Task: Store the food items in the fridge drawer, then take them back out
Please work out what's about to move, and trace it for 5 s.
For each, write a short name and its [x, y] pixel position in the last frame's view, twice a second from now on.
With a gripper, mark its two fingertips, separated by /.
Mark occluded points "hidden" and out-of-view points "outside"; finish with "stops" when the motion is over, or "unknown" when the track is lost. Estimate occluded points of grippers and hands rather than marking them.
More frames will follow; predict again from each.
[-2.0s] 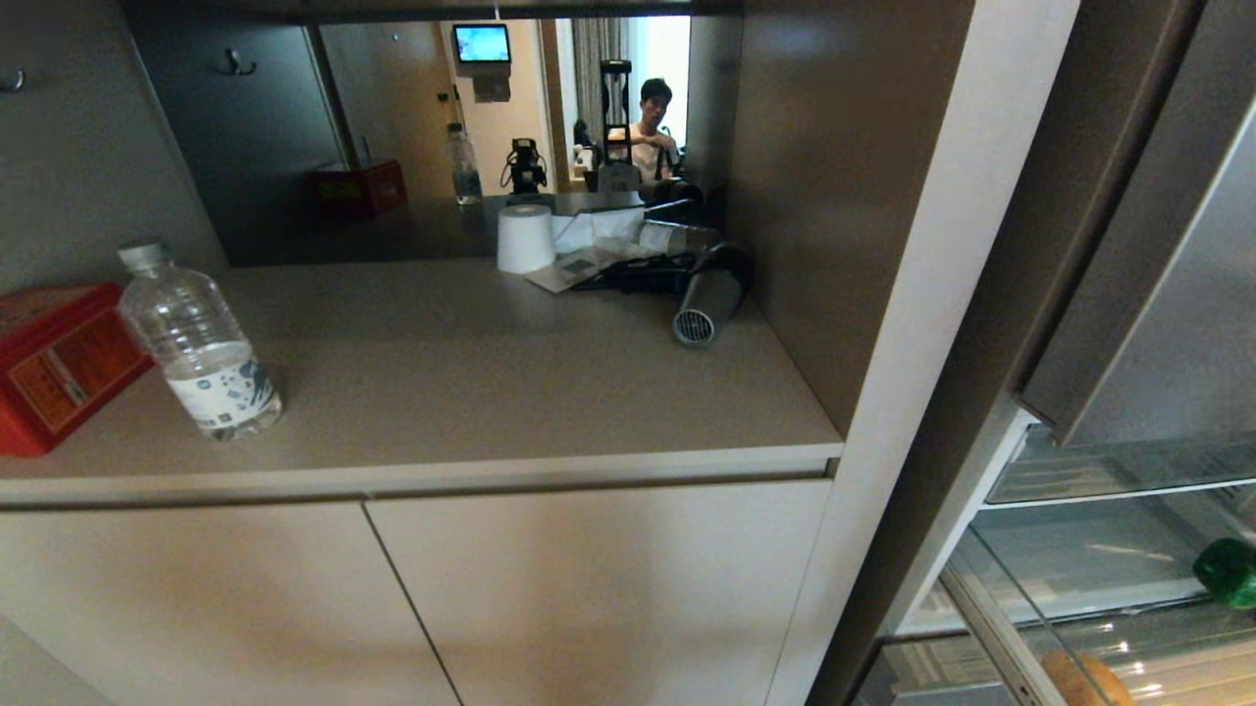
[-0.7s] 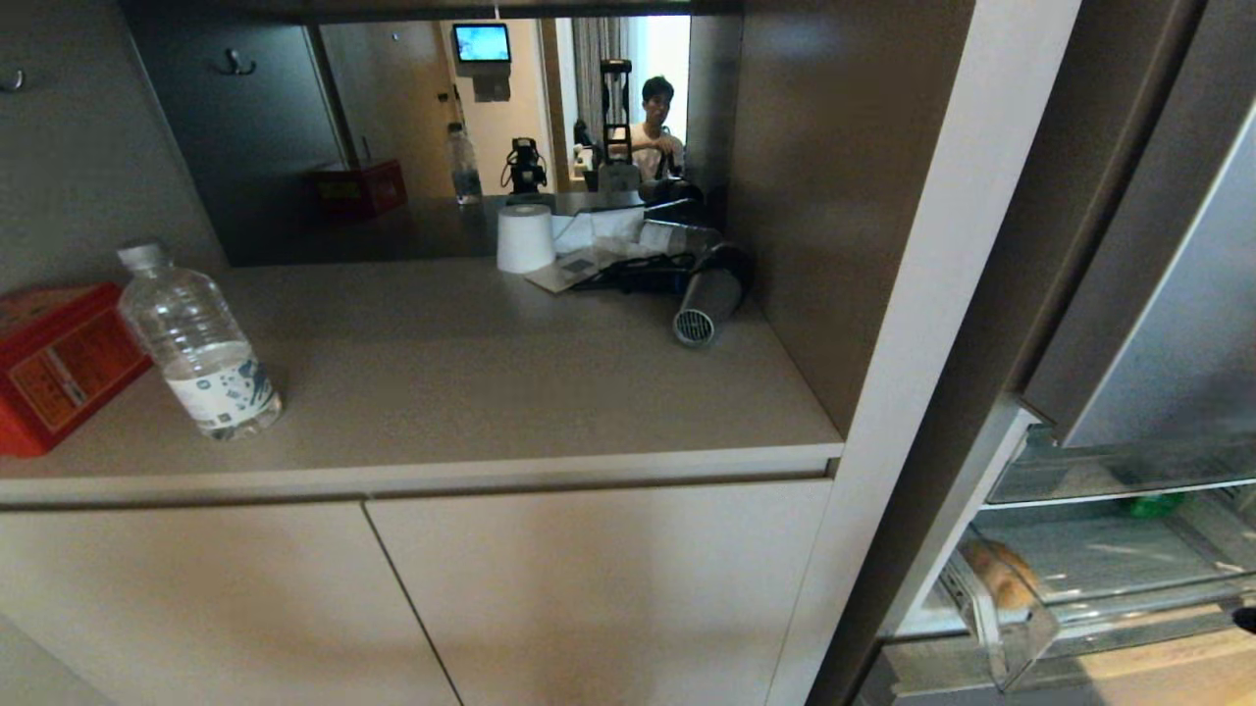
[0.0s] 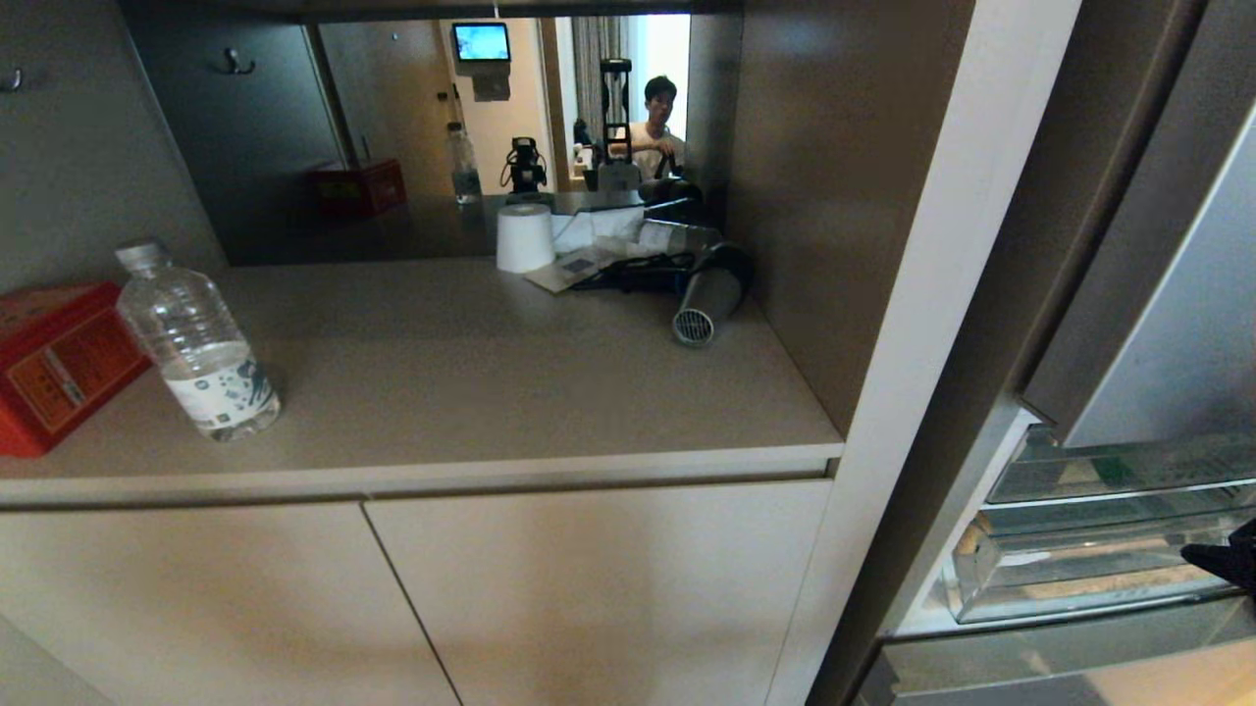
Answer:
clear plastic fridge drawer: [1099, 557] [1098, 549] [1097, 539] [1097, 539] [1097, 539] [1097, 539] [1097, 539] [1097, 539] [1097, 539] [1090, 536] [1002, 505]
golden bread roll: [985, 543] [991, 536] [1001, 528] [1001, 528] [1001, 528] [1001, 528] [1001, 528] [1001, 528] [1001, 528] [993, 525] [909, 503]
green bell pepper: [1124, 471] [1127, 470] [1130, 469] [1130, 469] [1130, 469] [1130, 469] [1130, 469] [1130, 469] [1130, 469] [1121, 465] [1026, 438]
robot's right gripper: [1194, 550]/[1195, 551] [1180, 534]/[1181, 535] [1219, 541]/[1219, 543] outside outside outside outside outside outside outside outside

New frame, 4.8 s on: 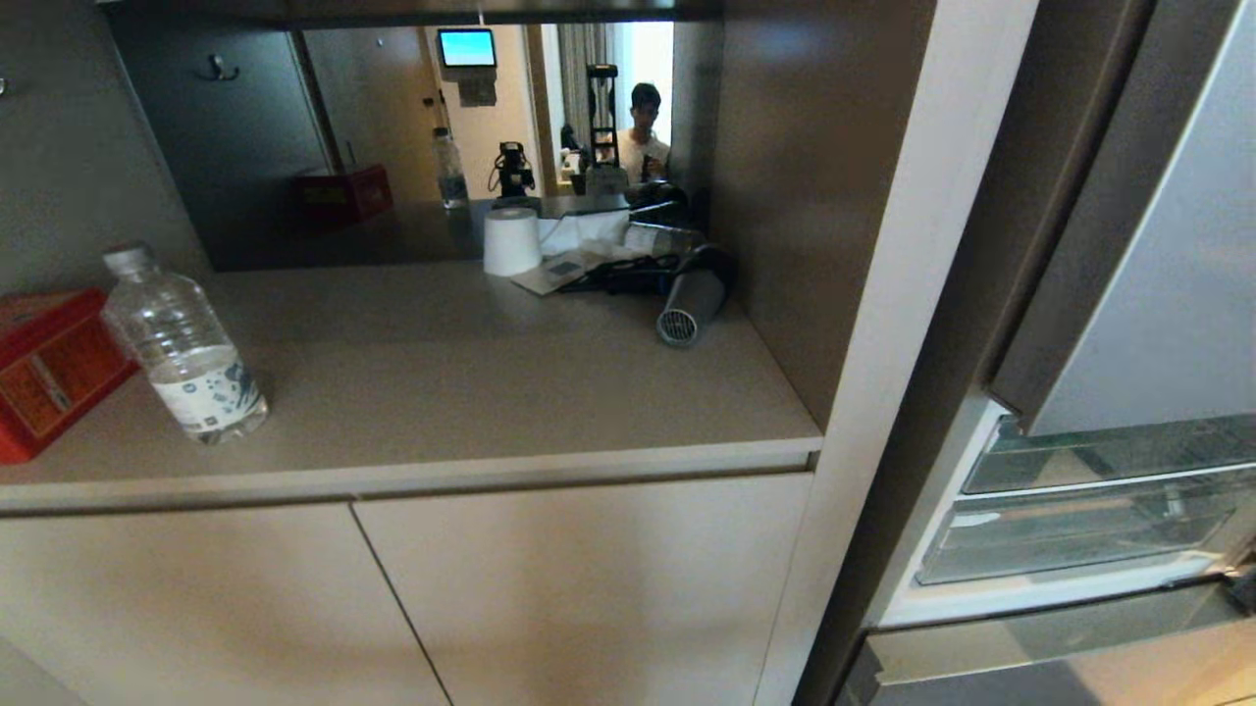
clear plastic fridge drawer: [1077, 529] [888, 469] [817, 455] [755, 445] [692, 444] [629, 444] [598, 437] [582, 427] [578, 421] stops
golden bread roll: [979, 520] [803, 477] [737, 471] [678, 467] [611, 465] [544, 463] [512, 456] [498, 447] [494, 441] stops
green bell pepper: [1105, 459] [908, 406] [834, 392] [769, 382] [713, 377] [657, 372] [627, 365] [610, 358] stops
silver fridge door: hidden [1187, 481] [1153, 476] [1116, 471] [1077, 478] [1038, 484] [1009, 480] [987, 472] [979, 466] stops

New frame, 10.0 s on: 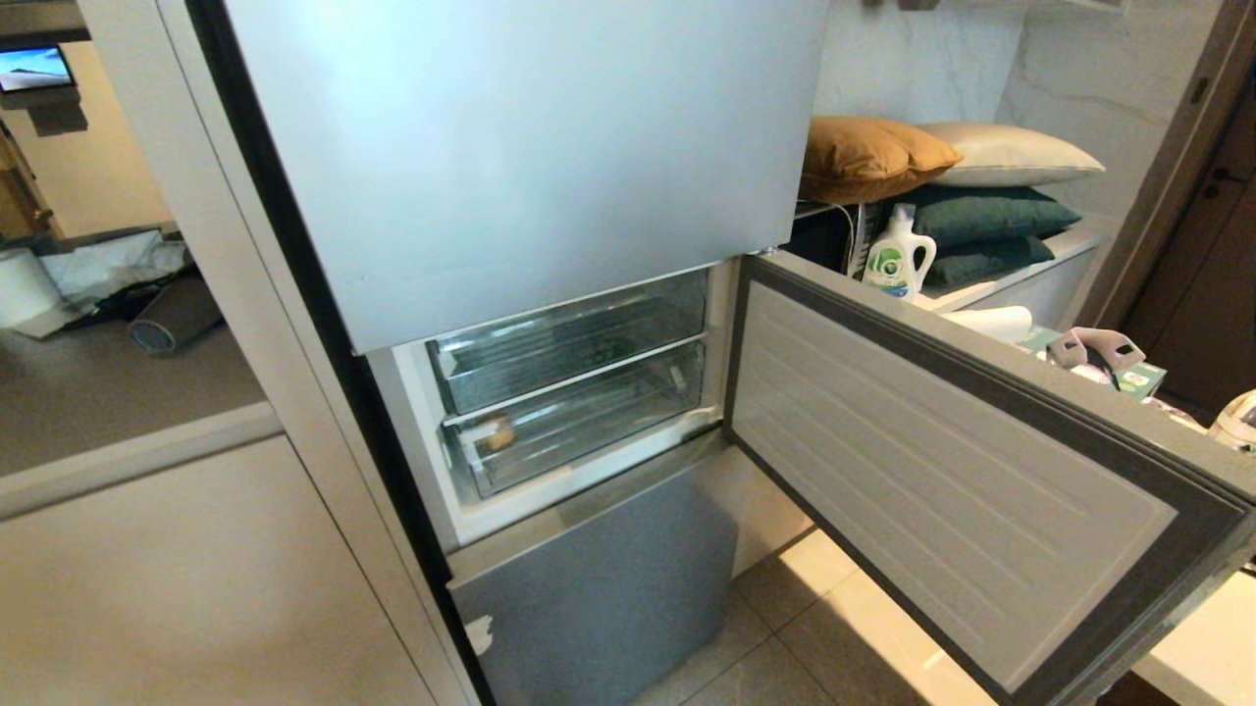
silver fridge door: [964, 477] [925, 499] [838, 512] [737, 510] [691, 505] [645, 491] [622, 475] [639, 487] [599, 443] [580, 410] [579, 408]
robot's right gripper: outside [1172, 604]/[1172, 605] [1061, 677]/[1061, 676] [909, 658]/[909, 657] [760, 547]/[760, 546] [659, 462]/[661, 462] [649, 392]/[651, 392] [671, 404]/[672, 405] [615, 362]/[616, 362] [606, 368]/[607, 368] [715, 404]/[716, 404]

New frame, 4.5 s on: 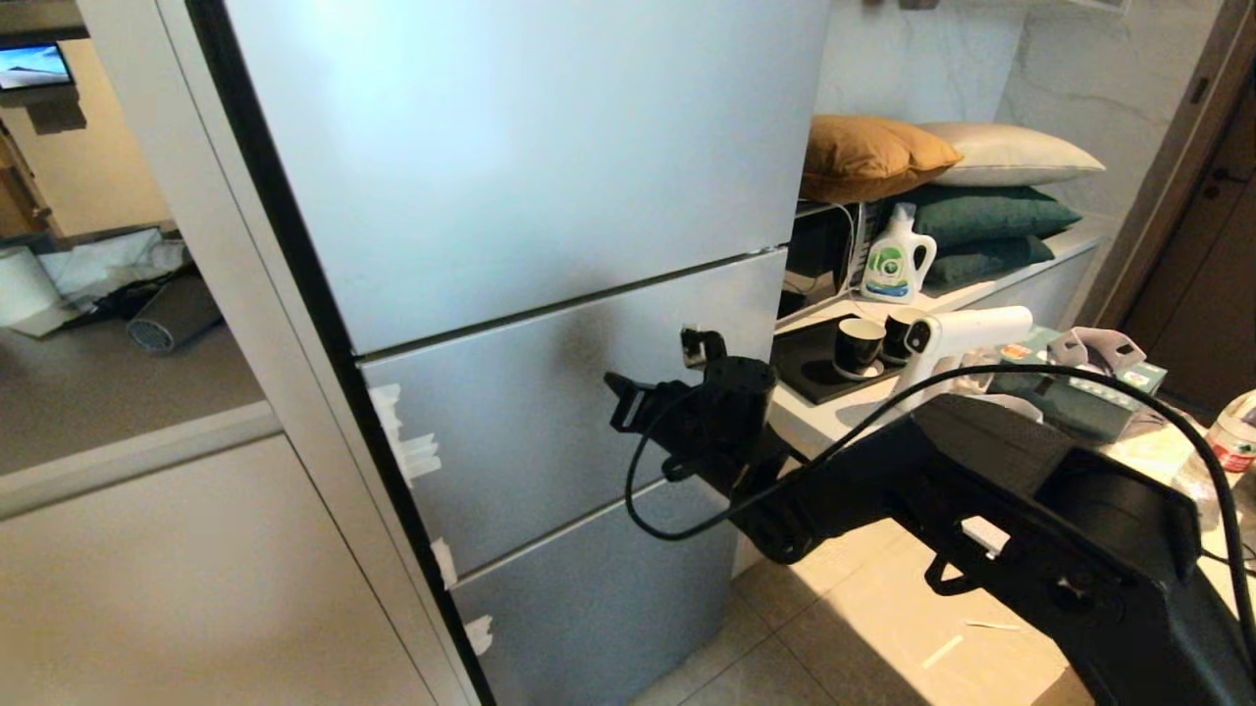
silver fridge door: [579, 408] [579, 408] [579, 408] [579, 408] [579, 408] [579, 408] [578, 396] [576, 383] [575, 371] [567, 342] [559, 309]
robot's right gripper: [608, 371]/[609, 371] [734, 403]/[735, 402] [1214, 526]/[1216, 526] outside outside outside stops

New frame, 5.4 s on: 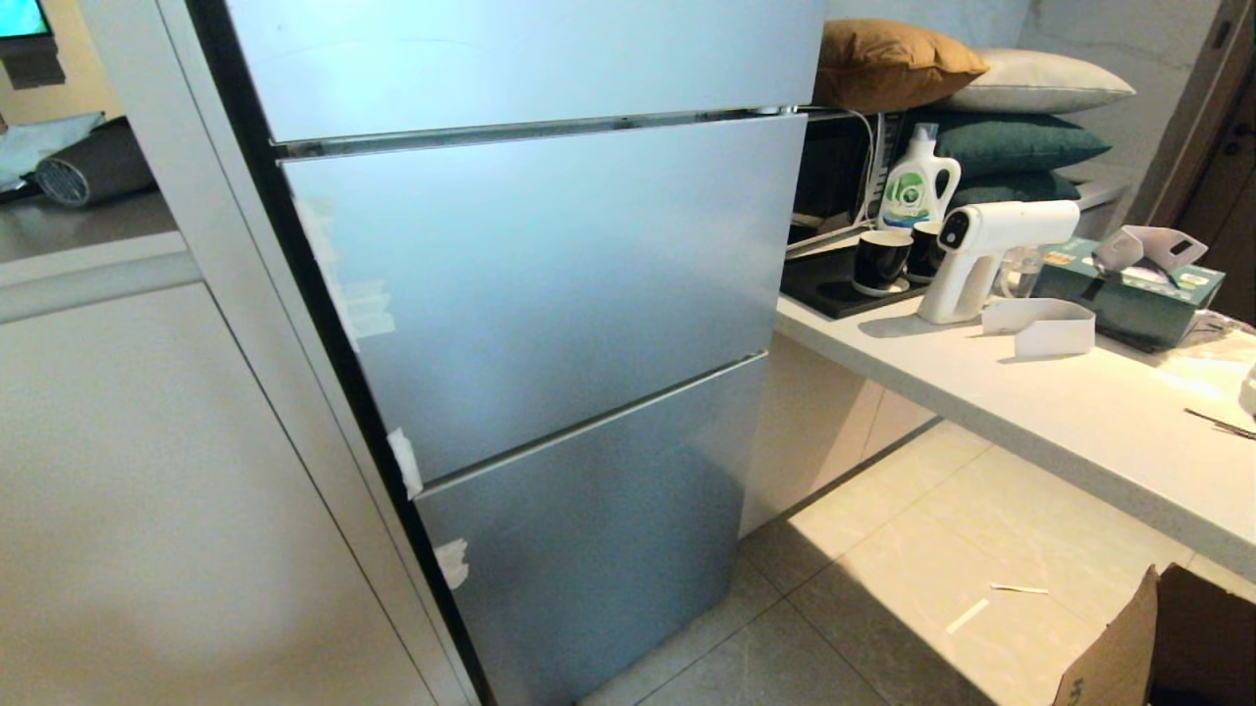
silver fridge door: [553, 290] [553, 290] [553, 290] [553, 290] [553, 290] [553, 290] [557, 291] [562, 295] [569, 306] [610, 333] [726, 382]
robot's left gripper: outside [125, 494]/[130, 493] [298, 339]/[302, 338] [271, 317]/[274, 317] [305, 267]/[308, 266] [327, 271]/[330, 271] [348, 278]/[351, 277] [372, 282]/[375, 282] [374, 321]/[377, 321] [420, 376]/[423, 377] [496, 434]/[499, 437]

